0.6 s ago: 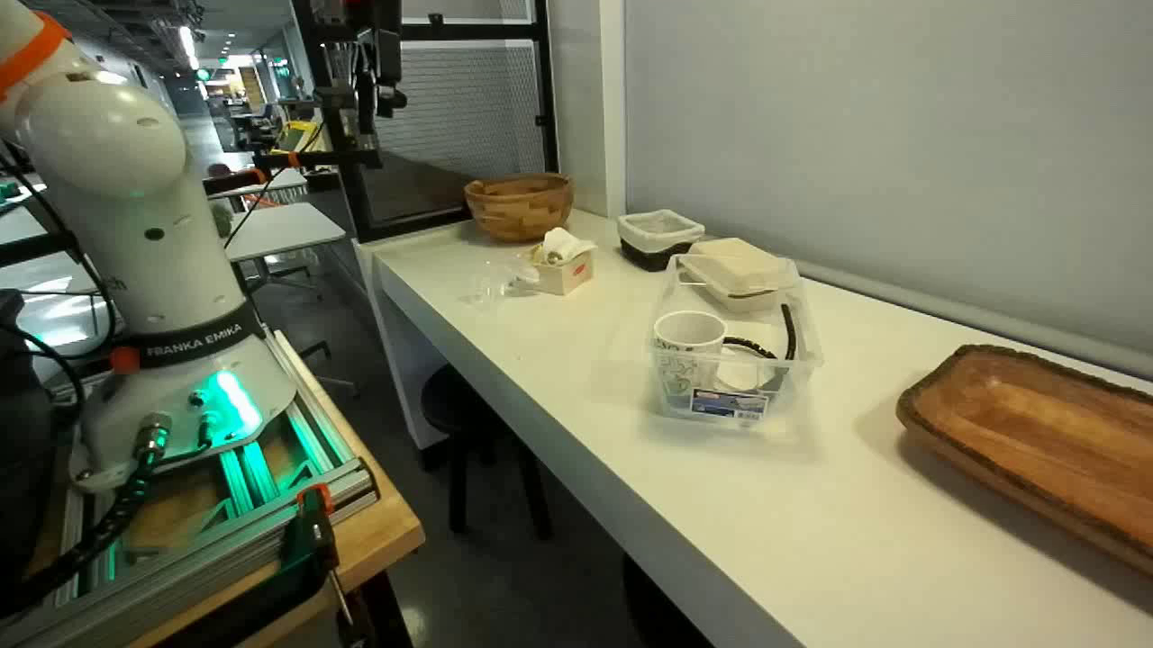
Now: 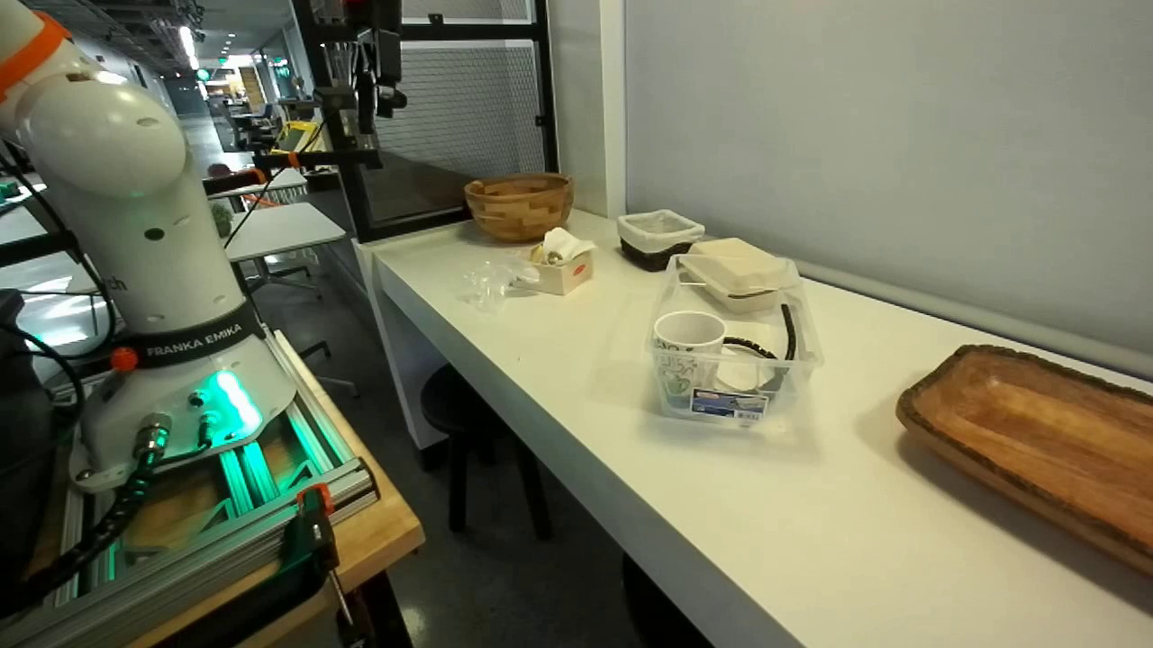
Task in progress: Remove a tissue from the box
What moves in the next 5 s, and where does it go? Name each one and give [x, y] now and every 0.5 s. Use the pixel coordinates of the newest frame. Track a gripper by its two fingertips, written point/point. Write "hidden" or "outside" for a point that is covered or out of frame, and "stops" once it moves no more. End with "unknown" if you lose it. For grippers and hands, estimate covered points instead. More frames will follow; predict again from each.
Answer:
gripper: [386, 117]/[368, 119] [445, 142]/[422, 142] [505, 182]/[480, 178] [534, 210]/[508, 204] [538, 210]/[511, 204] [548, 225]/[525, 219] [558, 233]/[541, 229] [562, 236]/[549, 233] stops

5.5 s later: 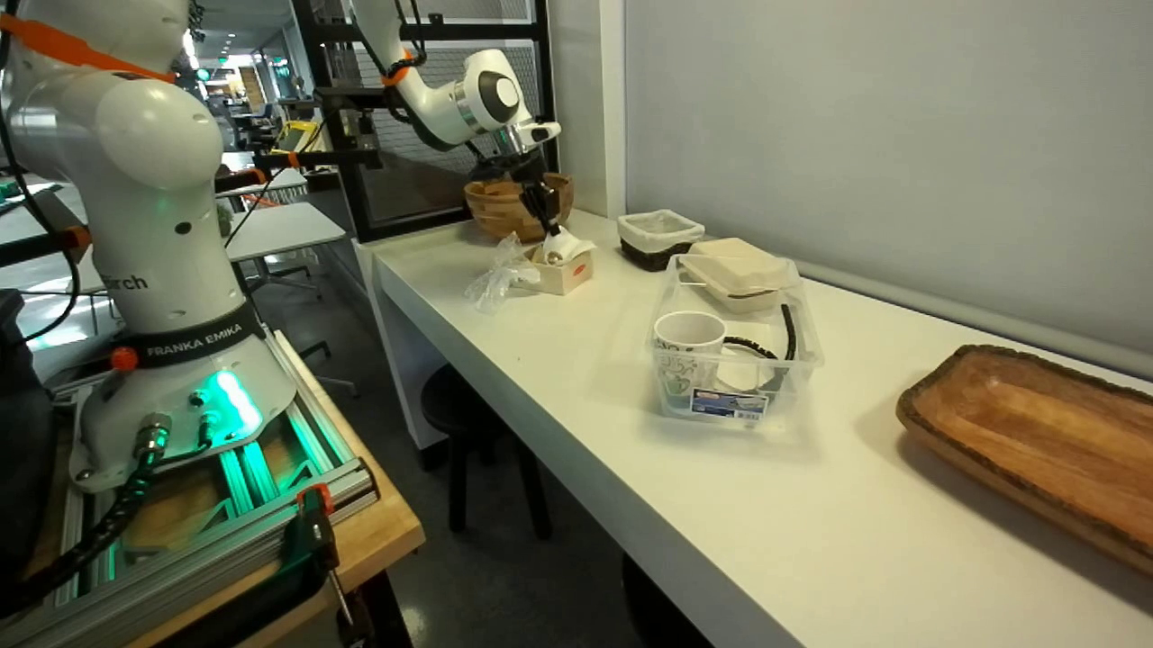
white tissue: [568, 243] [568, 243] [568, 243] [567, 242] [566, 241] [567, 222] [580, 193] [594, 228] [589, 277] [609, 314] [614, 319]
gripper: [557, 233]/[551, 233] [555, 229]/[549, 230] [556, 231]/[552, 231] [558, 230]/[555, 230] [557, 233]/[556, 233] [564, 189]/[564, 189] [577, 158]/[577, 158] [590, 185]/[590, 185] [589, 230]/[589, 231] [608, 269]/[608, 270] [615, 246]/[609, 244]

